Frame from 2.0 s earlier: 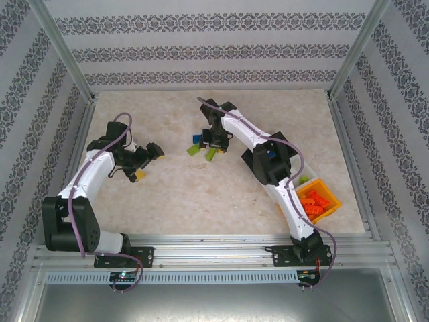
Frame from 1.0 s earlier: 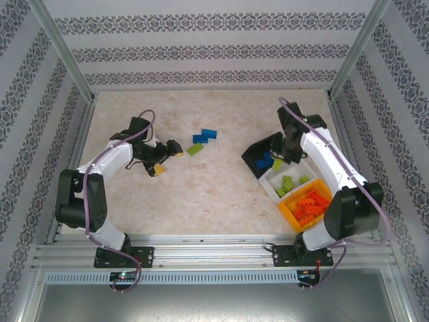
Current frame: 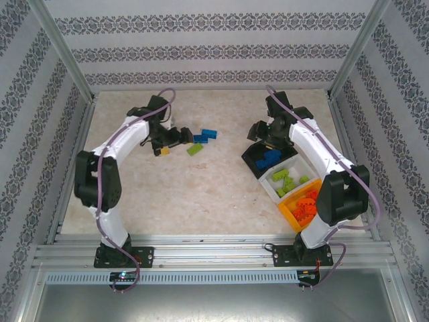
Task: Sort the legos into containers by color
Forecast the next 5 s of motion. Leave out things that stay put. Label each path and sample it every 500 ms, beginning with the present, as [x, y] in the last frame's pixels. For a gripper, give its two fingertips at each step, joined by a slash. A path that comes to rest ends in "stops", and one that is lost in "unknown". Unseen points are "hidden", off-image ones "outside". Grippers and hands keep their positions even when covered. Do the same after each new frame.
green lego brick: [194, 149] hidden [194, 149] [193, 151] [208, 156] [236, 164] [265, 172] [281, 179] [282, 180] [282, 180] hidden
robot's left gripper: [169, 152]/[190, 144] [180, 151]/[198, 159] [186, 150]/[200, 156] [187, 149]/[196, 152] [192, 163]/[199, 164] [226, 153]/[232, 153] [276, 172]/[281, 171] [278, 171]/[290, 169] [268, 166]/[280, 164] [223, 152]/[236, 148] [173, 154]/[185, 145]
robot's right gripper: [253, 139]/[267, 145] [255, 140]/[268, 149] [252, 144]/[264, 153] [253, 142]/[266, 151] [262, 141]/[274, 150] [272, 139]/[283, 149] [301, 125]/[313, 137] [303, 126]/[316, 138] [299, 121]/[311, 134] [262, 116]/[273, 128] [206, 126]/[221, 125]

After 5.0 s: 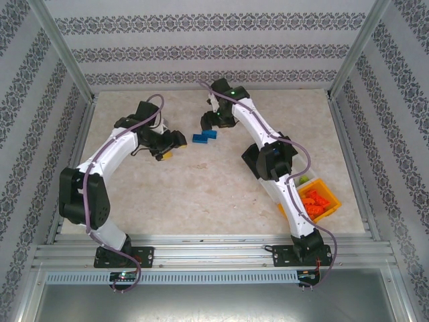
blue lego brick: [209, 134] [209, 134] [206, 134] [212, 151] [213, 160] [213, 161] [214, 161] [239, 157] [290, 168] [287, 160] [280, 153]
robot's left gripper: [172, 154]/[184, 146] [168, 163]/[181, 154] [168, 164]/[181, 156] [170, 165]/[182, 156] [170, 168]/[182, 160] [169, 169]/[182, 160] [170, 168]/[182, 159] [175, 160]/[188, 151] [199, 146]/[213, 140] [197, 151]/[211, 146] [194, 150]/[209, 146]
robot's right gripper: [207, 128]/[222, 127] [204, 133]/[217, 131] [204, 133]/[212, 132] [207, 155]/[219, 153] [205, 159]/[218, 154] [210, 160]/[218, 157] [212, 163]/[219, 160] [235, 147]/[239, 146] [288, 171]/[292, 172] [286, 158]/[290, 159] [276, 144]/[287, 149]

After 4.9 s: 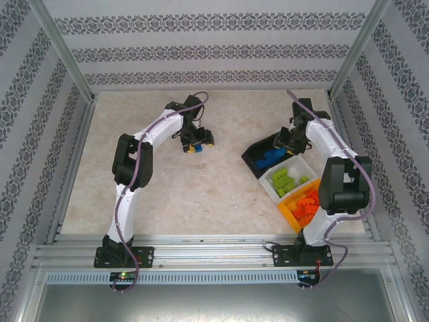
blue lego brick: [196, 144] [196, 144] [196, 144] [196, 144] [195, 146] [195, 146] [195, 147] [224, 131] [253, 122] [269, 125] [278, 135]
robot's left gripper: [195, 151]/[209, 146] [191, 149]/[206, 146] [187, 147]/[204, 145] [184, 143]/[201, 143] [185, 144]/[200, 145] [193, 148]/[197, 148] [193, 148]/[197, 148] [217, 134]/[221, 132] [259, 116]/[261, 113] [270, 123]/[272, 119] [279, 135]/[281, 131]
robot's right gripper: [278, 147]/[287, 151] [275, 142]/[288, 148] [275, 145]/[288, 152] [275, 150]/[289, 157] [271, 152]/[285, 158] [271, 152]/[285, 158] [271, 152]/[285, 159] [276, 154]/[290, 161] [288, 153]/[301, 163] [288, 156]/[301, 166] [290, 160]/[304, 171]

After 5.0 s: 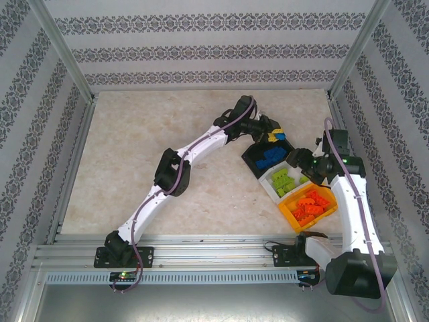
green lego brick: [280, 174] [280, 174] [280, 174] [280, 174] [279, 174] [279, 173] [278, 172] [278, 172] [278, 172] [271, 170] [253, 164]
green lego brick: [282, 180] [282, 180] [282, 180] [282, 180] [282, 180] [281, 179] [280, 178] [280, 178] [280, 178] [273, 176] [255, 170]
blue lego brick: [279, 154] [279, 154] [279, 154] [279, 154] [279, 155] [277, 154] [276, 154] [276, 154] [276, 154] [270, 151] [251, 146]
blue lego brick: [278, 135] [279, 140] [276, 144] [275, 148] [275, 149] [275, 148] [275, 148] [275, 148] [275, 148] [269, 146] [250, 141]
black bin: [269, 155] [269, 155] [269, 155] [269, 155] [269, 155] [269, 154] [268, 153] [268, 153] [268, 153] [261, 151] [243, 146]
white bin: [288, 178] [288, 178] [288, 178] [288, 178] [288, 178] [287, 177] [286, 176] [286, 176] [286, 176] [279, 175] [261, 168]
yellow bin: [309, 205] [309, 205] [309, 205] [309, 205] [309, 204] [307, 204] [306, 203] [306, 203] [306, 203] [298, 201] [280, 193]
robot's left gripper: [279, 135]/[281, 131] [280, 139]/[282, 135] [275, 144]/[278, 141] [274, 150]/[279, 144] [273, 153]/[282, 143] [271, 154]/[283, 142] [266, 152]/[282, 138] [264, 141]/[282, 129] [224, 122]/[246, 115] [199, 131]/[221, 124] [174, 138]/[195, 128]
robot's right gripper: [290, 161]/[304, 171] [290, 167]/[303, 178] [290, 168]/[303, 180] [290, 169]/[302, 181] [289, 170]/[302, 181] [289, 169]/[301, 181] [288, 169]/[300, 181] [289, 165]/[302, 177] [330, 171]/[349, 186] [328, 189]/[339, 212] [285, 162]/[296, 182]

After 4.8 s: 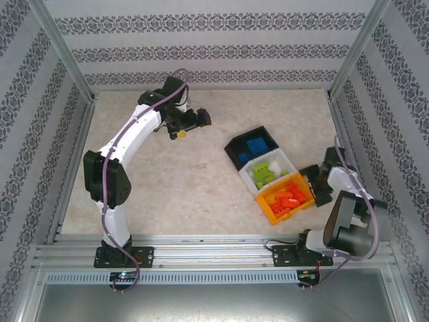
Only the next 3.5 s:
green lego brick: [261, 167] [242, 159] [227, 153] stops
green lego brick: [263, 173] [245, 165] [230, 158] stops
blue lego brick: [260, 148] [237, 142] [219, 138] stops
blue lego brick: [259, 144] [237, 137] [219, 132] stops
black bin: [251, 148] [229, 143] [212, 139] stops
white bin: [268, 172] [249, 163] [234, 156] stops
yellow bin: [286, 198] [271, 184] [259, 174] [259, 174] [259, 174] [258, 175] stops
robot's left gripper: [185, 134]/[207, 126] [156, 144]/[176, 133] [136, 148]/[156, 137] [124, 144]/[146, 139] [129, 155]/[151, 155] [126, 154]/[149, 153] stops
robot's right gripper: [304, 178]/[314, 199] [271, 143]/[286, 160] [273, 130]/[292, 138] [277, 133]/[297, 138] [274, 141]/[294, 143] [271, 141]/[292, 142] [276, 147]/[298, 147] [278, 143]/[301, 144]

